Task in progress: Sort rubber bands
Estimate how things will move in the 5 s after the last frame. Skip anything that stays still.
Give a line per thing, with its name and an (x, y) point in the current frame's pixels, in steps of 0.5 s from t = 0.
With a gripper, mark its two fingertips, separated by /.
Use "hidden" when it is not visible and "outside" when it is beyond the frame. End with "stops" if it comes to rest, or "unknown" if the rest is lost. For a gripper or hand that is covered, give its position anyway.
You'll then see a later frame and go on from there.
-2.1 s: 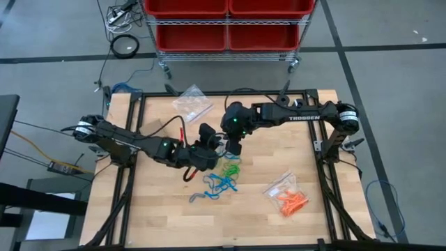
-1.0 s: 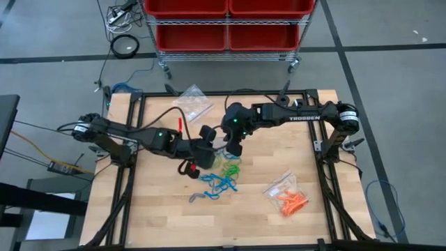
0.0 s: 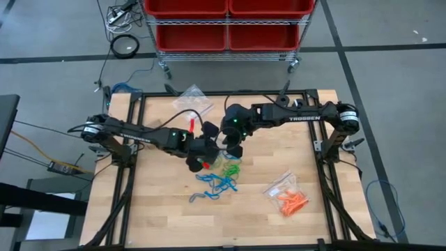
clear zip bag: (220, 151) (221, 151) (221, 153) (220, 156) (220, 158) (218, 158) (217, 158) (215, 158) (216, 159) (216, 156) (216, 155)
robot's left gripper: (213, 143)/(213, 143) (213, 152)/(213, 152) (211, 155)/(211, 155) (209, 156)/(209, 156) (211, 154)/(211, 154) (215, 151)/(215, 151) (212, 151)/(212, 151) (208, 153)/(208, 153) (210, 156)/(210, 156) (212, 150)/(212, 150) (212, 149)/(212, 149)
robot's right gripper: (224, 143)/(224, 143) (228, 148)/(227, 146) (221, 152)/(221, 151) (228, 170)/(226, 168) (228, 156)/(226, 153) (232, 156)/(230, 153) (224, 155)/(222, 151) (219, 158)/(215, 151) (218, 153)/(215, 146) (225, 157)/(222, 150) (227, 156)/(225, 153)

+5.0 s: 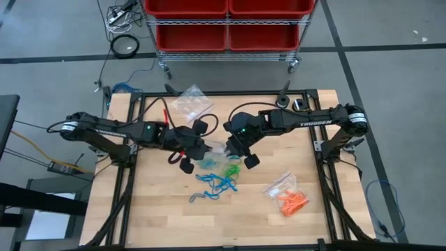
clear zip bag: (216, 155) (218, 150) (219, 145) (223, 146) (226, 148) (226, 151) stops
pale blue rubber band: (209, 183) (209, 183) (209, 183) (209, 183) (209, 183) (209, 183) (206, 182) (201, 182) (200, 183) (199, 183) (197, 184)
robot's left gripper: (212, 149)/(212, 149) (213, 147)/(212, 149) (212, 140)/(209, 153) (192, 142)/(190, 154) (197, 166)/(195, 175) (198, 172)/(196, 181) (202, 178)/(201, 179) (197, 177)/(197, 178) (194, 178)/(194, 179) stops
robot's right gripper: (227, 156)/(225, 153) (226, 151)/(226, 151) (229, 146)/(229, 146) (235, 142)/(235, 142) (241, 152)/(241, 152) (241, 154)/(241, 154) stops

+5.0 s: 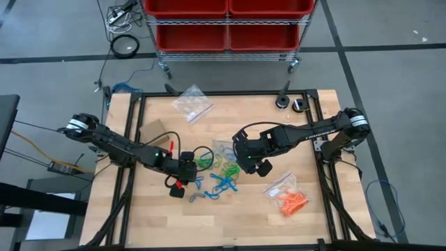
blue rubber band: (197, 180) (198, 182) (200, 181) (202, 181) (201, 182) (198, 184) (197, 182) (196, 181) (201, 174) (220, 167) (223, 152)
robot's left gripper: (195, 178)/(194, 182) (195, 181)/(195, 182) (197, 182)/(197, 183) (200, 180)/(199, 183) (202, 182)/(201, 185) (202, 181)/(201, 186) (196, 180)/(194, 185) (191, 177)/(191, 181) (197, 174)/(197, 175) (214, 175)/(214, 175) (217, 144)/(217, 144)

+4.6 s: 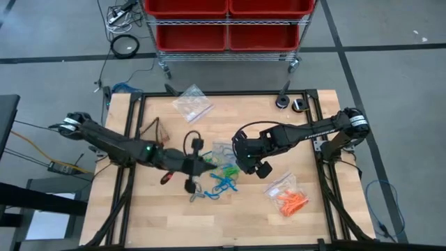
blue rubber band: (224, 166) (223, 148) (223, 145) (223, 145) (223, 146) (226, 145) (228, 149) (228, 150) (231, 153) stops
robot's left gripper: (217, 168)/(217, 168) (217, 144)/(217, 145) (221, 148)/(221, 152) (219, 142)/(218, 151) (214, 141)/(213, 149) (221, 142)/(220, 149) (222, 150)/(222, 152) (225, 148)/(224, 153) (228, 142)/(227, 148) (208, 158)/(207, 164) (193, 182)/(192, 187)

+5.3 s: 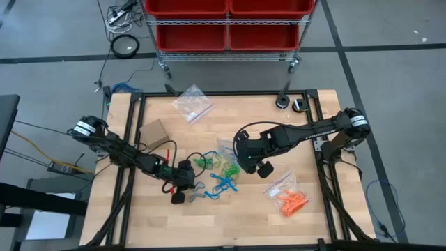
pale blue rubber band: (198, 186) (202, 177) (215, 155) (224, 145) (227, 147) (225, 150) stops
robot's left gripper: (194, 188)/(194, 189) (201, 177)/(201, 177) (210, 156)/(210, 156) (219, 141)/(219, 141) (224, 146)/(223, 147) (219, 144)/(217, 152) (204, 177)/(202, 184) (204, 188)/(202, 195) (208, 195)/(207, 198) (207, 193)/(207, 193) (199, 183)/(199, 185)

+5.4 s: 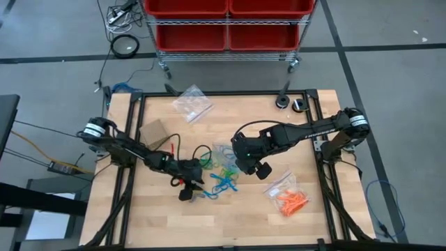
blue rubber band: (210, 195) (210, 196) (209, 196) (209, 196) (210, 196) (210, 196) (210, 193) (214, 170) (224, 146) (227, 150) (225, 152)
robot's left gripper: (204, 184)/(202, 190) (205, 191)/(203, 197) (206, 188)/(205, 193) (203, 192)/(202, 196) (206, 194)/(206, 198) (206, 193)/(206, 196) (208, 191)/(208, 191) (215, 156)/(215, 156) (224, 141)/(224, 141) (222, 151)/(222, 152) (215, 149)/(216, 160)

